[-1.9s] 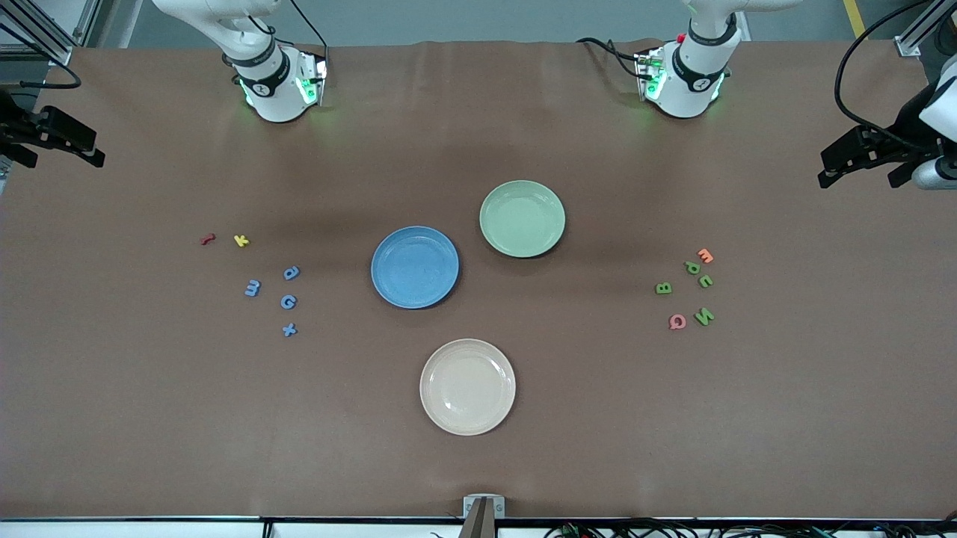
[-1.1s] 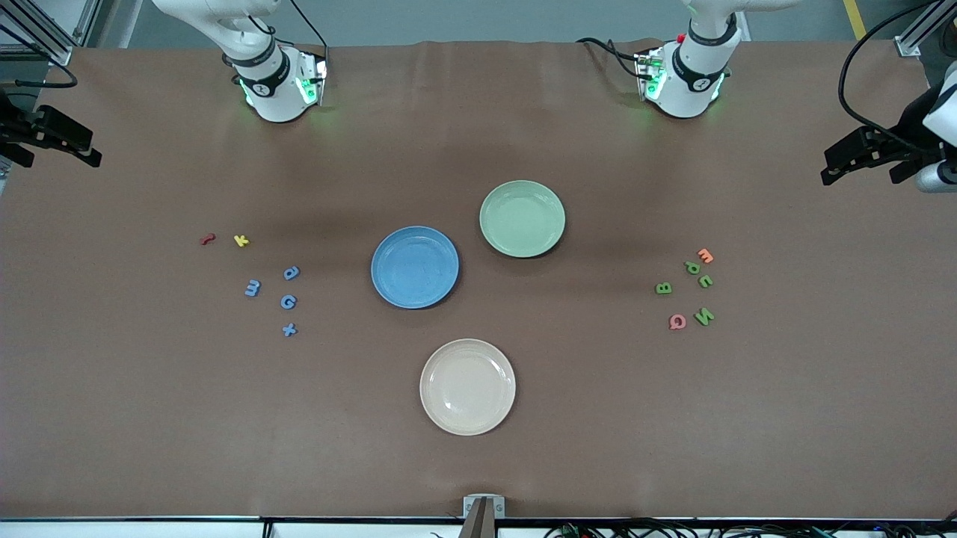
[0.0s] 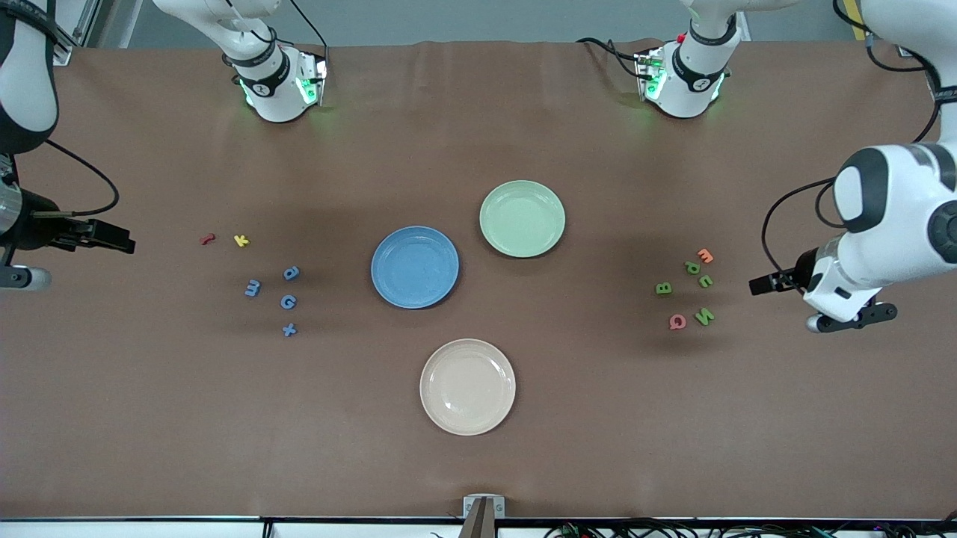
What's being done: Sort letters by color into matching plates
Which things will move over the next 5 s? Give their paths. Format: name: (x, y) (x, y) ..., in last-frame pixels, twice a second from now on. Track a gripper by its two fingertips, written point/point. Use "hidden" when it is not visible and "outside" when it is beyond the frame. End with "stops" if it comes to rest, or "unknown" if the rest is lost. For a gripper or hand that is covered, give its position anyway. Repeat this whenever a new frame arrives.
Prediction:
robot's left gripper: (753, 292)/(797, 282) (730, 313)/(766, 297) (711, 318)/(743, 299) (697, 326)/(726, 304) (692, 327)/(719, 306) (694, 326)/(714, 311) (699, 325)/(710, 317) (686, 303)/(698, 296) (600, 255)/(614, 250) (544, 219)/(558, 217) (523, 206)/(537, 204)
robot's right gripper: (77, 246)/(130, 249) (91, 260)/(141, 263) (147, 284)/(189, 290) (207, 302)/(234, 306) (226, 299)/(252, 303) (238, 296)/(263, 300) (240, 290)/(265, 294) (244, 292)/(259, 294) (251, 292)/(261, 294) (318, 276)/(328, 280) (382, 261)/(391, 266)

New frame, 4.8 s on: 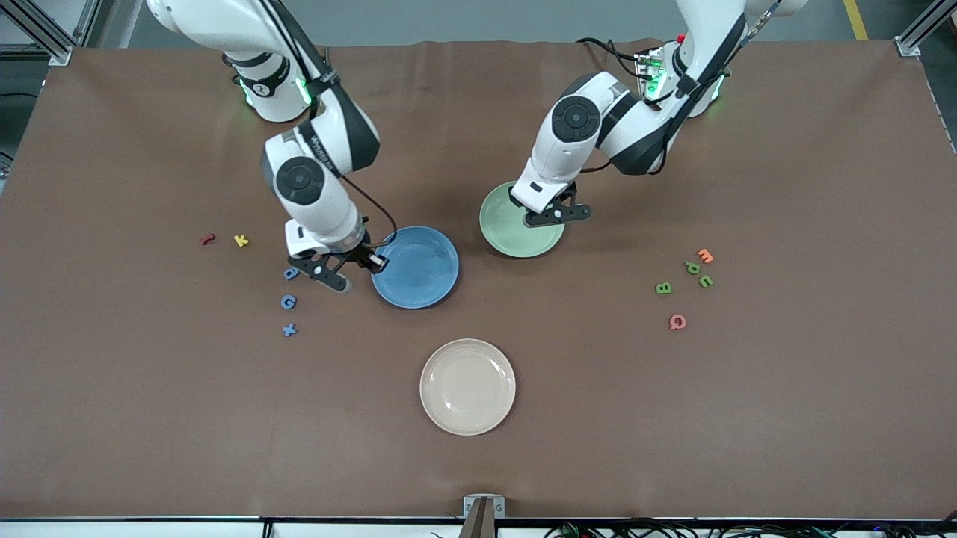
robot's left gripper: (526, 208)/(540, 206) (523, 210)/(536, 208) (523, 211)/(536, 209) (516, 216)/(551, 211) (560, 253)/(598, 247) (626, 281)/(666, 276) (655, 288)/(694, 283) (649, 288)/(687, 283) (643, 291)/(679, 287) (647, 292)/(677, 289) (654, 294)/(669, 293)
robot's right gripper: (366, 264)/(376, 269) (392, 263)/(402, 269) (403, 267)/(413, 273) (391, 262)/(422, 280) (315, 282)/(353, 292) (249, 293)/(283, 297) (262, 294)/(285, 296) (277, 296)/(299, 297) stops

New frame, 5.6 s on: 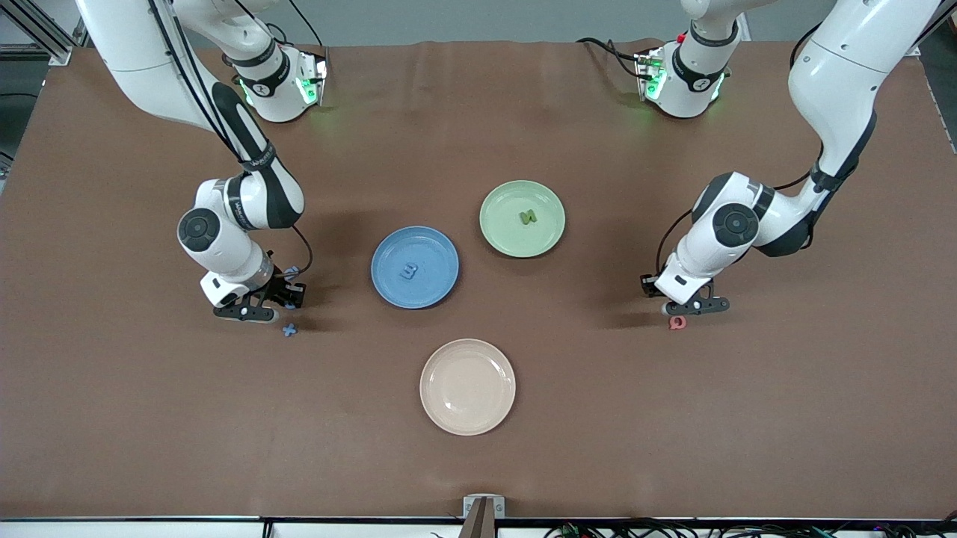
blue letter G: (289, 302) hidden (404, 279) (405, 285) stops
robot's left gripper: (650, 294)/(664, 293) (606, 275)/(620, 273) (547, 243)/(561, 240) (512, 217)/(525, 213) (499, 210)/(512, 206) (502, 212)/(515, 208) (495, 217)/(523, 209) (519, 247)/(556, 236) (573, 265)/(611, 257) (636, 280)/(675, 270) (686, 292)/(721, 275)
robot's right gripper: (285, 303)/(299, 304) (334, 290)/(347, 293) (392, 269)/(404, 274) (380, 266)/(412, 281) (310, 308)/(336, 313) (277, 322)/(302, 325) (274, 328)/(299, 329) (274, 329)/(300, 331) (276, 329)/(301, 331) (280, 330)/(298, 331) (283, 331)/(296, 332)

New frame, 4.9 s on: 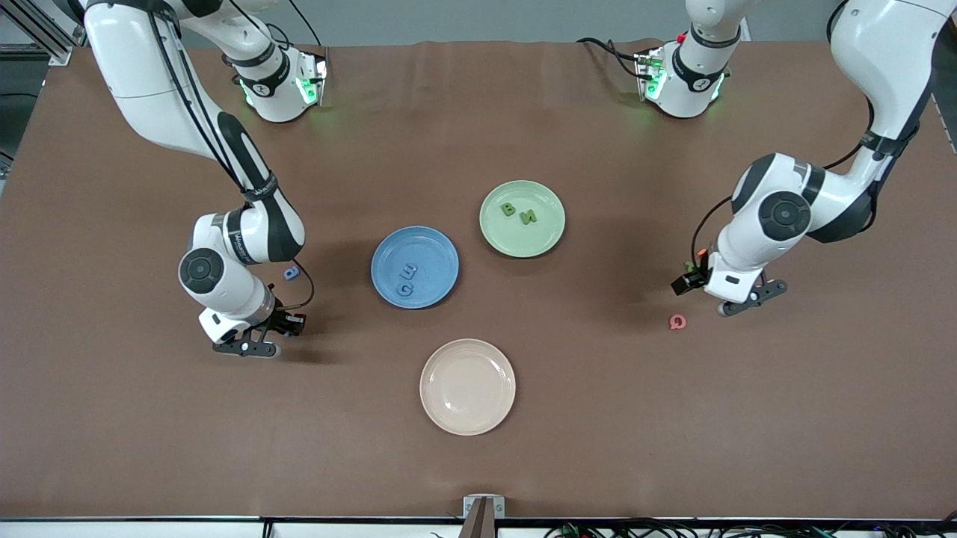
robot's left gripper: (681, 291)/(717, 275) (695, 298)/(728, 281) (691, 294)/(723, 279) (690, 292)/(720, 279) (693, 292)/(714, 282) (699, 292)/(710, 287) (681, 297)/(693, 292) (623, 279)/(635, 273) (539, 232)/(551, 226) (534, 222)/(546, 216) (537, 219)/(549, 213)
robot's right gripper: (283, 331)/(296, 332) (290, 324)/(303, 326) (368, 292)/(381, 296) (403, 270)/(418, 277) (381, 268)/(416, 283) (328, 270)/(365, 280) (286, 265)/(323, 271) (260, 275)/(281, 277) (268, 273)/(287, 275) (276, 271)/(294, 273) (274, 271)/(300, 273)

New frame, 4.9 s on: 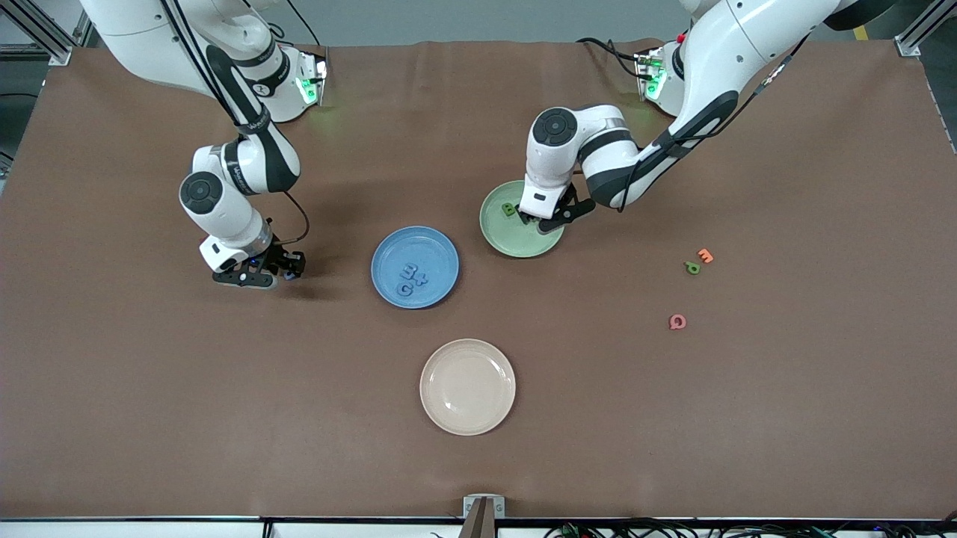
blue lowercase letter g: (292, 272) (292, 272) hidden hidden hidden hidden (395, 262) stops
robot's left gripper: (536, 220)/(548, 214) (535, 222)/(556, 211) (559, 247)/(593, 233) (606, 261)/(644, 255) (649, 258)/(689, 262) (674, 257)/(712, 271) (679, 257)/(714, 273) (679, 260)/(711, 275) (680, 264)/(702, 274) (680, 268)/(693, 273) (679, 273)/(691, 278)
robot's right gripper: (277, 272)/(297, 274) (274, 272)/(302, 274) (278, 274)/(304, 276) (284, 276)/(298, 277) (301, 274)/(314, 276) (361, 266)/(374, 271) (377, 252)/(405, 263) (341, 260)/(379, 273) (233, 267)/(280, 273) (122, 253)/(178, 256) (73, 249)/(129, 252)

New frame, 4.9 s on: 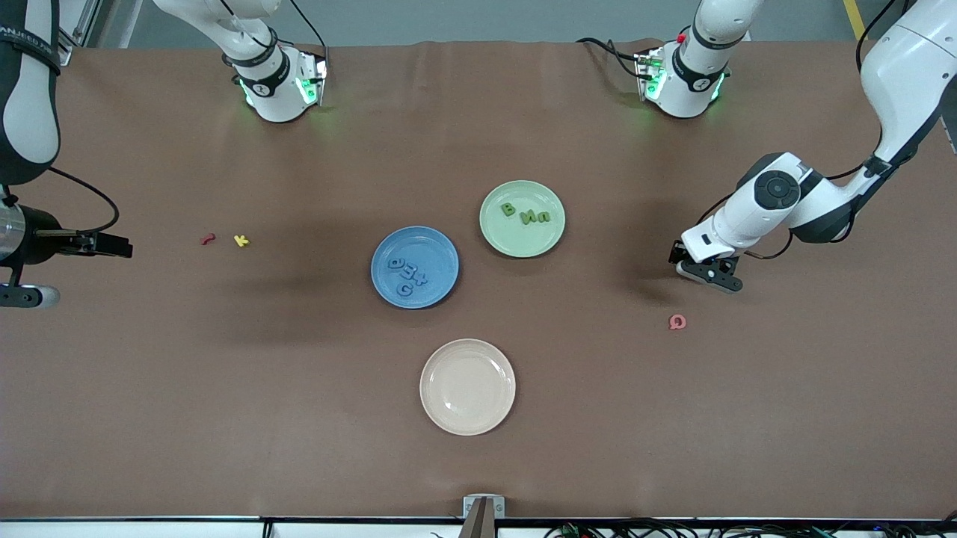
robot's left gripper: (680, 272)/(693, 277) (642, 270)/(655, 274) (579, 251)/(592, 250) (529, 238)/(541, 233) (515, 242)/(527, 237) (510, 250)/(529, 241) (505, 259)/(538, 242) (519, 276)/(554, 260) (557, 280)/(596, 270) (607, 283)/(648, 278) (666, 287)/(708, 286)
robot's right gripper: (74, 249)/(130, 252) (68, 252)/(125, 254) (53, 230)/(105, 233) (43, 205)/(98, 207) (50, 195)/(107, 195) (51, 191)/(110, 191) (34, 182)/(96, 183) (22, 162)/(85, 163) (26, 166)/(87, 167) (29, 174)/(89, 174) (28, 177)/(88, 177)

